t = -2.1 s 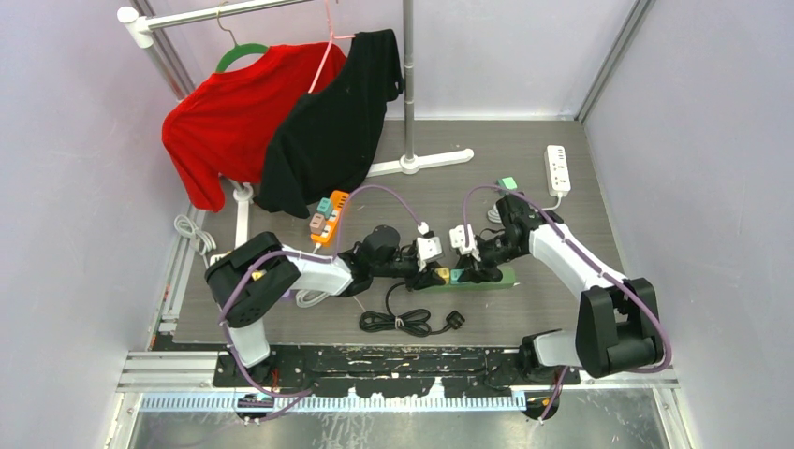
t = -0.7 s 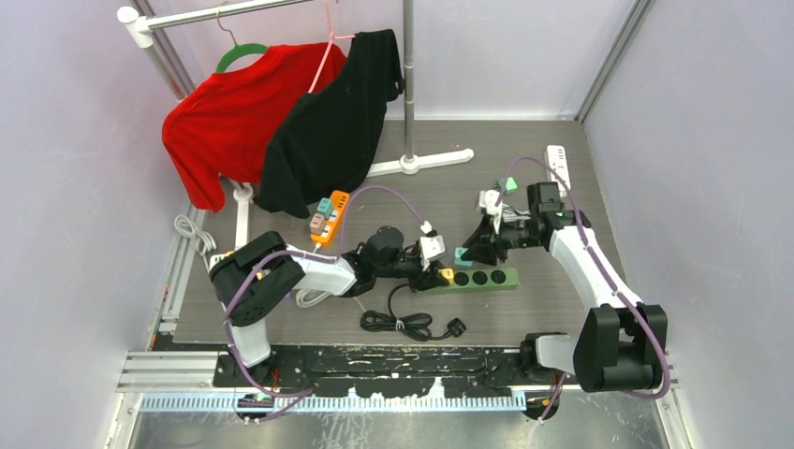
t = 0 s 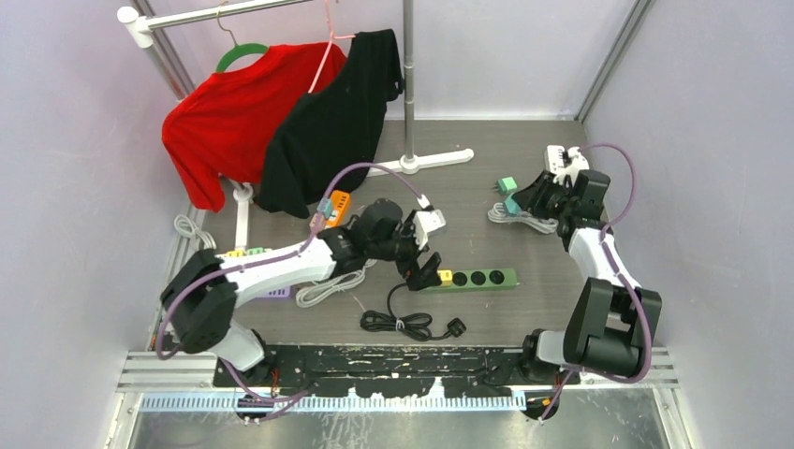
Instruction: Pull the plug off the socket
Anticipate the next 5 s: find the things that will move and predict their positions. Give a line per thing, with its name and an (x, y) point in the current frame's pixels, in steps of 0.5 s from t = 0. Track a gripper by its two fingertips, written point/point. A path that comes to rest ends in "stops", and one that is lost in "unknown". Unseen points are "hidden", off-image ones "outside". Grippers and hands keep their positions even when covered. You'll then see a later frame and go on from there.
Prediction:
teal plug adapter: (512, 205) (527, 187) (525, 182) stops
robot's left gripper: (428, 251)/(441, 281) (399, 207)/(417, 237) (378, 212)/(397, 244) (375, 211)/(393, 244) (375, 212)/(393, 245) (375, 214)/(392, 246) (376, 215)/(393, 246) (377, 218)/(393, 249) (377, 218)/(393, 249) (388, 237)/(406, 265) (404, 260)/(422, 268)
robot's right gripper: (514, 196)/(522, 198) (530, 178)/(538, 184) (529, 178)/(544, 188) (501, 182)/(513, 179) (468, 247)/(474, 218) (454, 278)/(453, 245) (446, 293)/(441, 263) (441, 295)/(436, 272) (440, 285)/(438, 275) (453, 279)/(451, 268) (450, 280)/(447, 269)

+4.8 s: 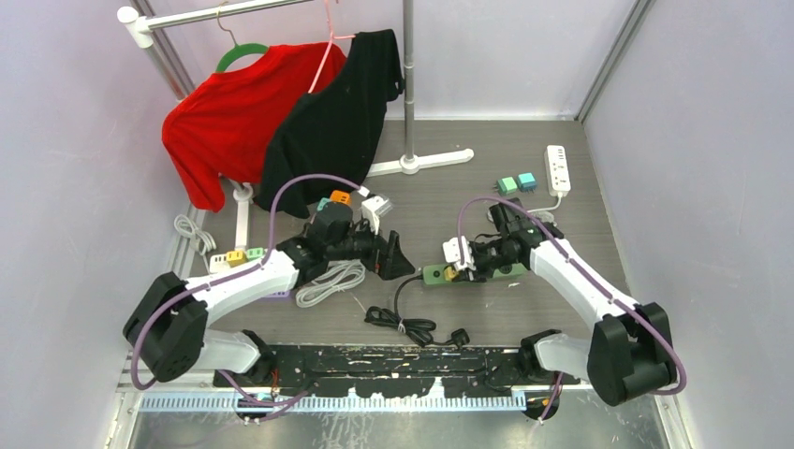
robot's left gripper: (395, 252)/(414, 268) (416, 274)/(430, 275) (429, 283)/(437, 284) (430, 288)/(434, 288) (427, 283)/(431, 282) stops

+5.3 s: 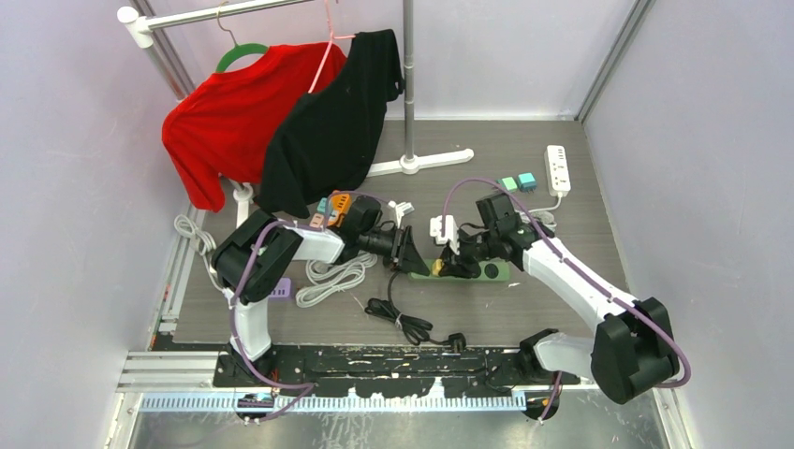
yellow plug adapter: (439, 267) (446, 254) (473, 217) (496, 191) (479, 196) (471, 201) stops
robot's left gripper: (424, 275)/(428, 273) (422, 275)/(427, 273) (419, 273)/(424, 273) (420, 273)/(425, 273) (419, 274)/(424, 275) (419, 275)/(425, 276) (421, 277)/(427, 277) (432, 278)/(437, 278) (433, 278)/(439, 278) (429, 274)/(440, 274) (401, 250)/(420, 258)
robot's right gripper: (439, 271)/(439, 260) (442, 267)/(441, 255) (476, 210)/(483, 207) (495, 172)/(503, 174) (480, 182)/(496, 184) (487, 184)/(508, 175) (469, 273)/(466, 235) (457, 286)/(450, 249) (455, 280)/(450, 256) stops

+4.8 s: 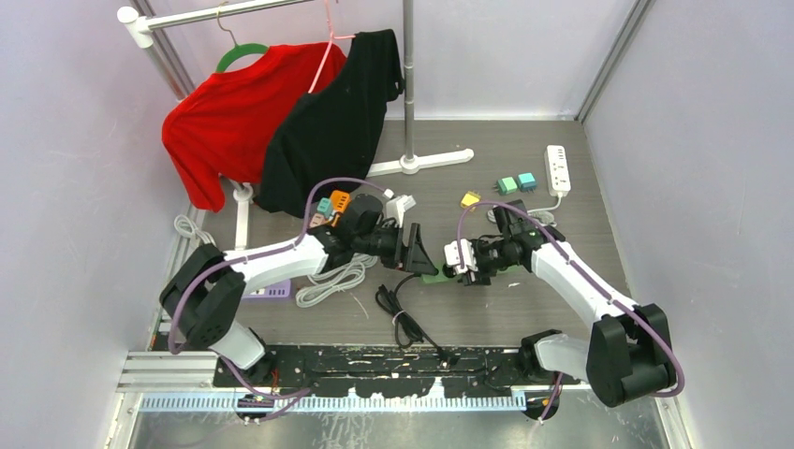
green power strip: (473, 268) (477, 260) (488, 235) (512, 214) (543, 198) (559, 200) (573, 208) stops
robot's left gripper: (420, 268)/(435, 270) (375, 201)/(400, 218) (333, 225)/(361, 248) (321, 219)/(351, 244) (321, 219)/(350, 244) (321, 219)/(351, 245) (321, 222)/(350, 247) (335, 226)/(365, 245) (313, 233)/(347, 241) (307, 236)/(341, 244) (312, 237)/(338, 241)
robot's right gripper: (458, 280)/(454, 259) (459, 274)/(457, 253) (467, 250)/(470, 231) (500, 182)/(515, 173) (539, 177)/(557, 179) (542, 178)/(570, 183) (523, 152)/(551, 148) (494, 191)/(509, 185) stops

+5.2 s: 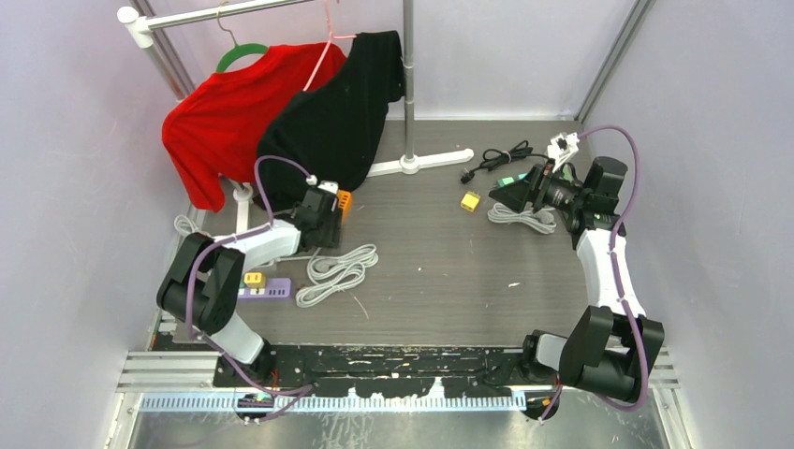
orange power strip: (335, 218) (361, 221) (419, 254) (444, 268) stops
teal plug adapter: hidden hidden (418, 241) (441, 253) (444, 258) stops
robot's left gripper: (317, 237)/(334, 240) (338, 239)/(354, 244) (392, 260)/(403, 271) (416, 271)/(424, 284) (412, 247)/(430, 269) (377, 283)/(395, 302) (373, 273)/(393, 300) (399, 260)/(415, 292) (407, 263)/(420, 294) (398, 261)/(411, 291) (397, 264)/(409, 296)
robot's right gripper: (490, 192)/(503, 186) (488, 193)/(500, 187) (487, 197)/(500, 190) (485, 206)/(498, 196) (483, 220)/(495, 204) (470, 273)/(470, 237) (460, 290)/(450, 258) (447, 274)/(440, 249) (443, 266)/(441, 257) (446, 259)/(444, 248) (449, 264)/(446, 253)

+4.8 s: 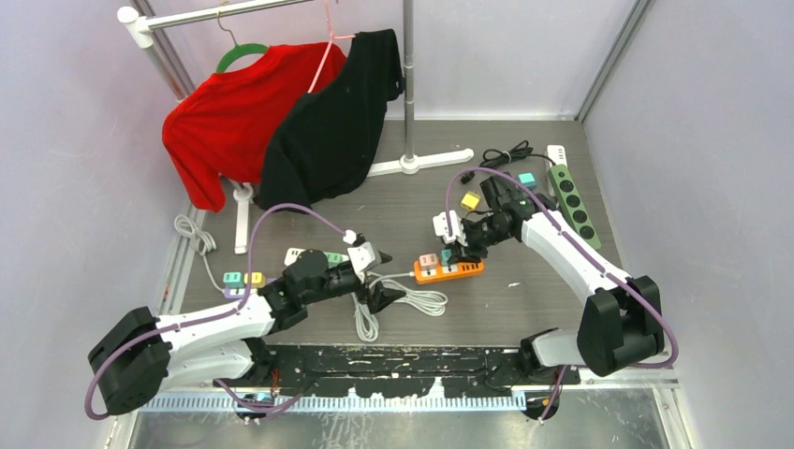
teal plug adapter: (448, 257) (449, 259) (450, 261) (450, 263) (448, 262) (449, 263) (448, 263) (448, 263) (456, 266) (454, 233) (449, 224)
robot's left gripper: (393, 260)/(406, 292) (411, 269)/(421, 300) (428, 265)/(436, 293) (436, 268)/(442, 288) (437, 268)/(441, 284) (435, 269)/(439, 284) (434, 271)/(438, 286) (435, 272)/(439, 288) (433, 270)/(438, 287) (423, 245)/(438, 276) (395, 231)/(423, 242)
robot's right gripper: (448, 260)/(446, 250) (449, 270)/(446, 259) (448, 268)/(445, 258) (448, 268)/(445, 258) (450, 268)/(447, 258) (449, 266)/(447, 256) (446, 266)/(445, 256) (445, 269)/(444, 259) (456, 271)/(454, 261) (455, 227)/(458, 221) (446, 217)/(449, 221)

